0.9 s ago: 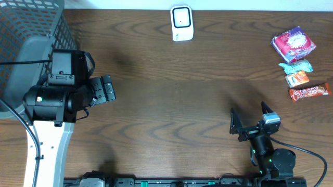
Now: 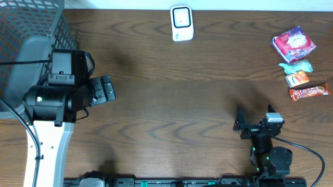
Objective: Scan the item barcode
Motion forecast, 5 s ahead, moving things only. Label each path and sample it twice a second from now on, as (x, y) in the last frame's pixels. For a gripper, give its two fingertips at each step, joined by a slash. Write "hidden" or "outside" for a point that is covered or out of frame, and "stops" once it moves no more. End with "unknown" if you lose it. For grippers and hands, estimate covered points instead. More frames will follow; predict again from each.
robot's left gripper: (78, 93)/(109, 87) (78, 93)/(109, 87) (78, 93)/(109, 87) (78, 93)/(109, 87) (78, 94)/(109, 88) (88, 101)/(117, 98) (104, 110)/(130, 115) (101, 106)/(128, 113) (99, 100)/(127, 107) (91, 100)/(120, 105) (88, 104)/(116, 105)

